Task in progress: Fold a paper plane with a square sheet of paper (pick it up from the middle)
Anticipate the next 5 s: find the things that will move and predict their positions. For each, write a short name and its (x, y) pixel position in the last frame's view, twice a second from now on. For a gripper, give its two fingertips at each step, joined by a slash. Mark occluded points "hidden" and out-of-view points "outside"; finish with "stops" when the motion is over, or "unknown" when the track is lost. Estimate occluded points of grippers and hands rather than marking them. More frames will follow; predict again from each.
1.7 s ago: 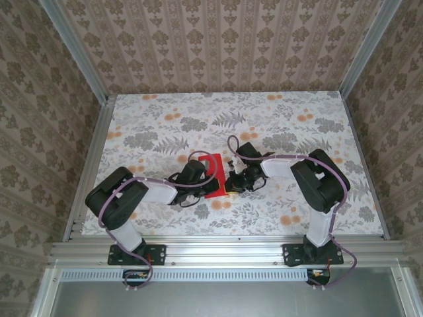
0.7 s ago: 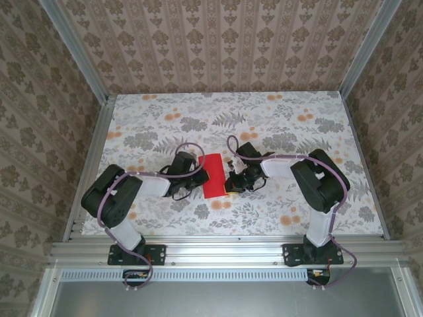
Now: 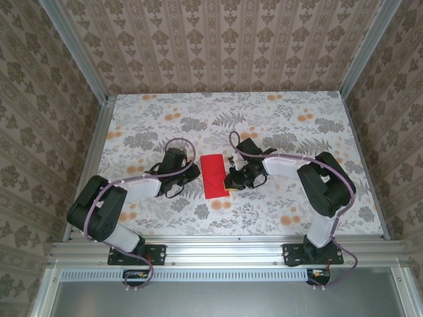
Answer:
robot's left gripper: (197, 171)/(198, 171) (209, 179)/(210, 178) (209, 179)/(209, 179) (211, 179)/(211, 179) (208, 174)/(212, 173) (195, 173)/(208, 167) (197, 180)/(210, 172) (202, 183)/(214, 174) (205, 182)/(216, 174) (210, 180)/(218, 175) (214, 178)/(219, 175)
robot's right gripper: (225, 189)/(226, 189) (219, 185)/(220, 186) (220, 190)/(221, 190) (226, 194)/(227, 195) (232, 194)/(236, 194) (221, 170)/(230, 171) (221, 172)/(227, 172) (222, 172)/(227, 173) (224, 175)/(227, 175) (228, 175)/(229, 175) (228, 175)/(228, 175)

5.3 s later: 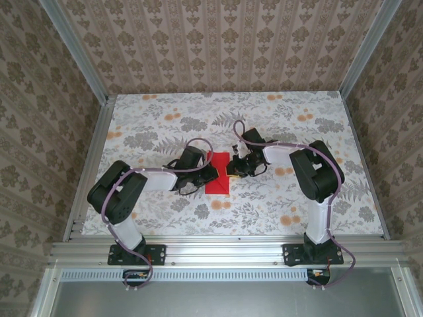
red paper: (217, 173) (212, 169) (207, 166) (205, 164) (213, 167) (222, 171) (224, 172) (225, 173) (226, 175) (228, 177) (228, 178)
robot's left gripper: (217, 175)/(217, 175) (201, 162)/(201, 162) (183, 158)/(184, 158) (213, 169)/(213, 169) (224, 174)/(228, 176) (234, 171)/(245, 175) (207, 169)/(222, 168) (210, 183)/(223, 181) (215, 191)/(228, 189) (216, 181)/(225, 179) (222, 176)/(229, 175)
robot's right gripper: (227, 174)/(229, 175) (246, 148)/(261, 155) (265, 151)/(284, 161) (279, 152)/(297, 164) (283, 155)/(301, 167) (277, 157)/(296, 170) (249, 167)/(266, 176) (239, 176)/(255, 184) (239, 176)/(254, 184) (237, 186)/(249, 193) (233, 195)/(244, 201)

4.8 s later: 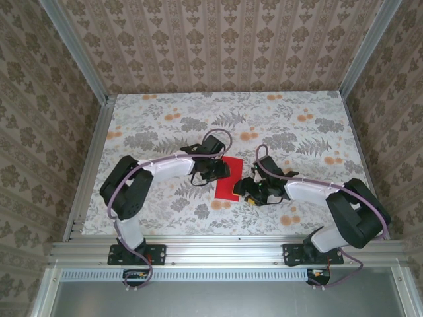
robot's right gripper: (234, 193)/(244, 200) (233, 195)/(243, 201) (231, 194)/(240, 201) (225, 193)/(232, 199) (230, 194)/(235, 198) (235, 195)/(236, 195) (237, 193)/(237, 193) (236, 194)/(238, 195) (237, 192)/(239, 193) (230, 186)/(230, 186) (225, 181)/(225, 182)

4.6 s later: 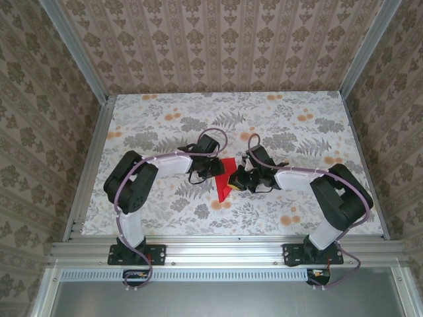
robot's left gripper: (216, 173)/(221, 172) (217, 173)/(221, 172) (217, 174)/(221, 173) (217, 174)/(221, 173) (217, 174)/(221, 173) (216, 173)/(220, 172) (211, 162)/(215, 161) (202, 171)/(206, 170) (214, 174)/(215, 174) (217, 180)/(217, 180) (217, 180)/(218, 180)
robot's right gripper: (228, 184)/(228, 184) (225, 182)/(225, 182) (223, 182)/(224, 182) (223, 183)/(224, 184) (222, 183)/(223, 183) (221, 182)/(223, 183) (219, 180)/(223, 183) (219, 179)/(222, 181) (222, 181)/(222, 181) stops

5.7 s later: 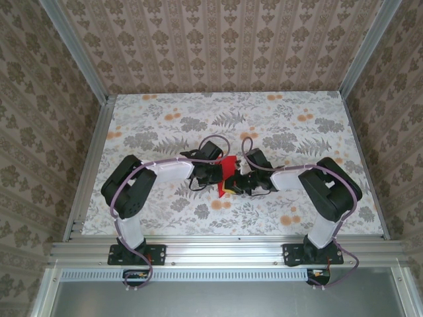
robot's left gripper: (217, 181)/(218, 180) (218, 181)/(218, 180) (217, 181)/(218, 180) (217, 181)/(218, 181) (218, 181)/(218, 180) (218, 181)/(218, 180) (218, 180)/(218, 180) (220, 180)/(222, 180) (223, 192)/(223, 192) stops
robot's right gripper: (222, 189)/(223, 189) (222, 192)/(222, 192) (220, 195)/(221, 195) (221, 196)/(221, 197) (221, 197)/(222, 198) (227, 182)/(228, 183) (228, 186)/(229, 187) (228, 186)/(229, 186) (228, 186)/(228, 186) (227, 186)/(227, 186) (231, 178)/(232, 178)

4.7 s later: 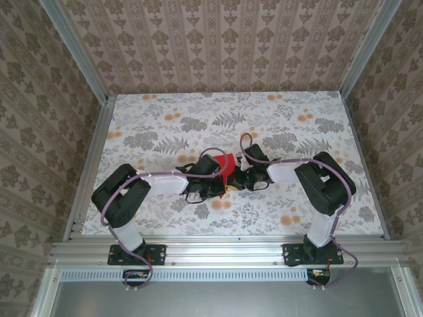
robot's left gripper: (222, 192)/(222, 192) (222, 192)/(222, 192) (221, 192)/(222, 192) (221, 193)/(222, 193) (222, 195)/(222, 195) (223, 203)/(223, 203) (214, 188)/(216, 187) (215, 180)/(220, 179) (215, 180)/(220, 179) (216, 181)/(225, 180) (220, 178)/(231, 177)
robot's right gripper: (227, 185)/(227, 185) (235, 171)/(235, 171) (235, 166)/(235, 166) (229, 179)/(230, 179) (228, 179)/(228, 180) (227, 179)/(228, 179) (233, 179)/(236, 181) (227, 165)/(232, 167) (236, 169)/(241, 171) (245, 159)/(257, 166) (251, 167)/(267, 176)

